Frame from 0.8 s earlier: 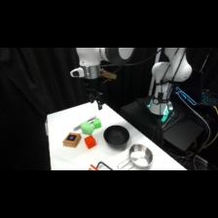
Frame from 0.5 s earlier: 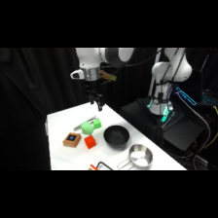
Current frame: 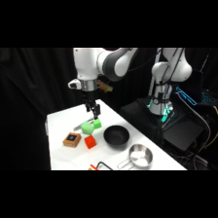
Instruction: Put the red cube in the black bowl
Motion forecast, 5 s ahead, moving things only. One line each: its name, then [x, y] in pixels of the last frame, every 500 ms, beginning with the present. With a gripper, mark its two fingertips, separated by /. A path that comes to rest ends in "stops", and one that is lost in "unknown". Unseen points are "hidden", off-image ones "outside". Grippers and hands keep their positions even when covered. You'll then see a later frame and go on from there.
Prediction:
gripper: [89, 111]/[96, 118] [85, 117]/[91, 126] [83, 123]/[89, 132] [86, 129]/[92, 138] [88, 133]/[94, 142] [89, 135]/[94, 144] [89, 135]/[94, 144] [90, 136]/[95, 145] [89, 136]/[93, 145] [89, 139]/[92, 144] [88, 136]/[91, 141]

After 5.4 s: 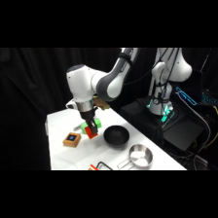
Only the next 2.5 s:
red cube: [91, 132] [98, 127] [108, 125] [112, 127] [116, 131] [119, 136]
gripper: [91, 129]/[94, 134] [98, 124]/[101, 129] [106, 123]/[110, 127] [111, 124]/[115, 129] [113, 127]/[117, 132] [114, 128]/[120, 134]

